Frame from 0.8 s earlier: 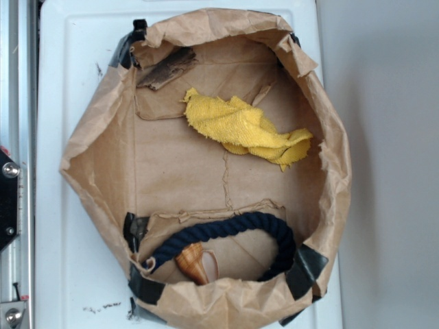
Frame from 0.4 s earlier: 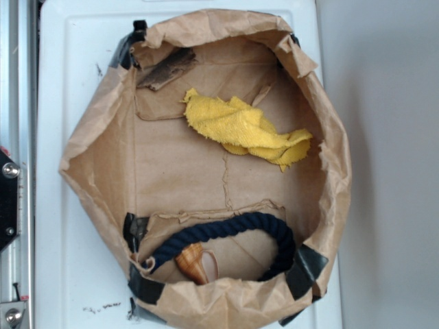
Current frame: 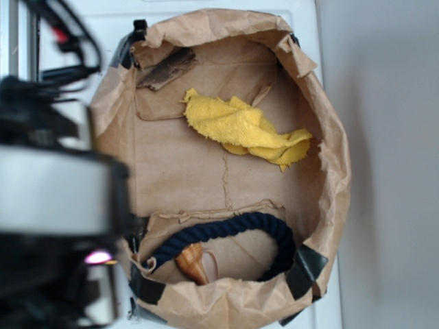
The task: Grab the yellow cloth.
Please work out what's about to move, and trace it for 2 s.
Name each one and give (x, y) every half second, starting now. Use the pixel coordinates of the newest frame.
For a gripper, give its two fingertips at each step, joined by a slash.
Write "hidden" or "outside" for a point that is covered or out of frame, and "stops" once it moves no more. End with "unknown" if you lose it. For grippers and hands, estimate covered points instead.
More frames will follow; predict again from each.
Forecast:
yellow cloth: (244, 129) (244, 129) (244, 129) (246, 137) (248, 149)
robot gripper: (103, 267)/(86, 147) (178, 201)/(180, 83) (237, 159)/(252, 53) (253, 163)/(271, 78) (257, 171)/(278, 106)

